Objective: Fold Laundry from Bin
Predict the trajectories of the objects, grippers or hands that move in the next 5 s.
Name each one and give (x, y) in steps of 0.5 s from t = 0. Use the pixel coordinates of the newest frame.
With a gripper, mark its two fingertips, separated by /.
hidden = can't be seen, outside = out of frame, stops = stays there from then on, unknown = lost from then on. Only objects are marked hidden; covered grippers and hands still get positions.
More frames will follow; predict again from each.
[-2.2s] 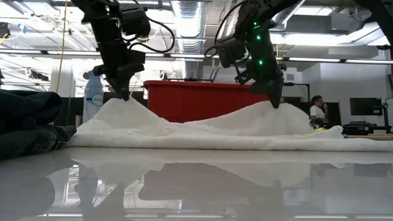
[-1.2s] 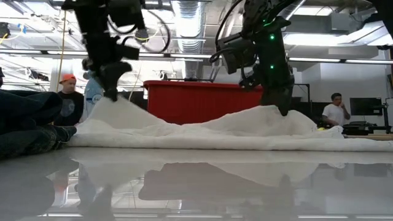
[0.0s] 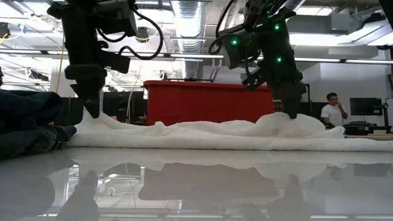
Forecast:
robot's left gripper: (100, 114)/(99, 115) (146, 59)/(152, 49) (161, 81)/(166, 71) (168, 92)/(172, 84) (167, 93)/(171, 85) (166, 94)/(170, 87) (166, 94)/(170, 87) (166, 94)/(170, 87) (166, 94)/(169, 88) (165, 95)/(168, 89) (158, 101)/(160, 98)
robot's right gripper: (297, 116)/(296, 114) (288, 105)/(287, 101) (315, 94)/(311, 96) (322, 113)/(316, 111) (317, 119)/(314, 118) (317, 114)/(316, 114) (326, 114)/(315, 112) (324, 120)/(313, 117) (324, 122)/(323, 122) (309, 100)/(309, 100) (315, 102)/(314, 102)

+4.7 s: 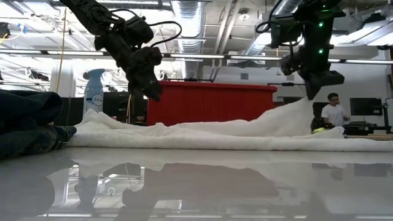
white towel: (221, 133) (220, 134) (219, 134) (219, 134) (218, 132) (215, 130) (212, 130) (211, 130) (210, 131) (209, 134) (209, 135)
robot's left gripper: (160, 99)/(163, 92) (163, 103)/(162, 102) (168, 122)/(164, 122) (165, 128)/(160, 128) (159, 126)/(159, 126) (161, 102)/(161, 102) (154, 91)/(154, 91) (161, 91)/(161, 91) (155, 101)/(154, 101) (150, 94)/(147, 90) (129, 59)/(134, 58)
robot's right gripper: (311, 97)/(311, 97) (317, 104)/(316, 104) (319, 106)/(319, 106) (319, 106)/(319, 106) (319, 106)/(319, 106) (321, 103)/(321, 103) (324, 104)/(324, 104) (332, 107)/(331, 106) (331, 109)/(327, 109) (286, 115)/(284, 114) (283, 137)/(281, 136)

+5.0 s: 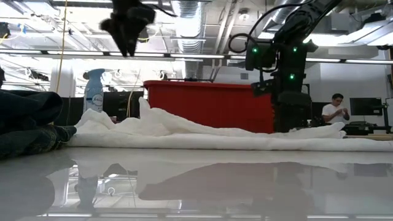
robot's left gripper: (129, 59)/(134, 58) (75, 77)/(89, 74) (79, 111)/(93, 106) (82, 122)/(96, 117) (94, 121)/(95, 121) (83, 122)/(83, 122) (77, 126)/(77, 126) (74, 128)/(74, 128) (71, 129)/(80, 126) (110, 92)/(120, 83) (122, 123)/(128, 118)
robot's right gripper: (283, 137)/(281, 136) (273, 135)/(272, 133) (270, 134)/(269, 133) (269, 134)/(269, 133) (271, 134)/(271, 133) (275, 138)/(275, 137) (284, 151)/(284, 149) (287, 152)/(287, 150) (288, 152)/(287, 150) (286, 152)/(285, 150) (284, 152)/(284, 150)

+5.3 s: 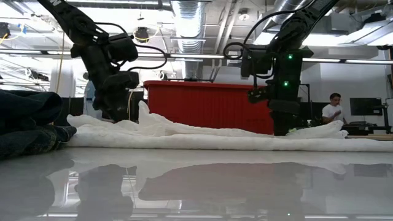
white towel: (209, 135) (209, 135) (204, 133) (205, 134) (206, 134) (205, 134) (205, 134) (213, 134) (217, 135) stops
robot's left gripper: (125, 124)/(129, 120) (127, 120)/(127, 119) (119, 94)/(119, 94) (106, 101)/(106, 101) (98, 112)/(99, 112) (98, 88)/(104, 85) (102, 81)/(107, 78) (105, 90)/(110, 90) (123, 99)/(129, 98) (132, 87)/(138, 81) (119, 79)/(125, 73)
robot's right gripper: (283, 152)/(283, 150) (283, 152)/(282, 150) (283, 152)/(282, 150) (283, 152)/(282, 150) (283, 152)/(282, 150) (262, 130)/(263, 130) (261, 132)/(262, 132) (272, 143)/(272, 143) (274, 130)/(275, 130) (220, 89)/(224, 93) (175, 94)/(182, 100)

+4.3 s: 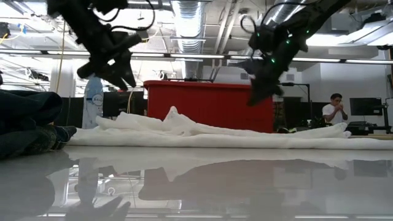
robot's left gripper: (129, 88)/(136, 85) (126, 77)/(131, 71) (118, 81)/(123, 75) (118, 84)/(124, 79) (127, 100)/(132, 97) (122, 124)/(128, 124) (115, 140)/(121, 141) (111, 143)/(117, 145) (112, 143)/(117, 145) (114, 143)/(120, 143) (124, 126)/(130, 124)
robot's right gripper: (247, 106)/(249, 107) (190, 90)/(196, 97) (170, 107)/(178, 112) (174, 116)/(174, 116) (176, 116)/(176, 116) (175, 115)/(176, 116) (179, 115)/(180, 115) (189, 125)/(191, 126) (184, 100)/(189, 103) (177, 100)/(178, 104) (181, 132)/(181, 134)

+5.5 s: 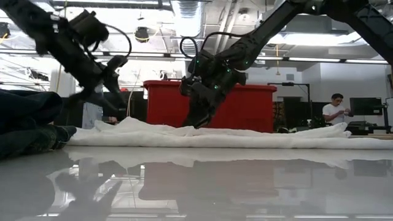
robot's left gripper: (120, 109)/(127, 103) (122, 119)/(129, 112) (129, 125)/(136, 117) (136, 120)/(142, 113) (138, 117)/(139, 117) (152, 102)/(152, 102) (127, 127)/(127, 127) (136, 115)/(136, 115) (136, 110)/(141, 106) (140, 103)/(141, 102) (133, 128)/(133, 128)

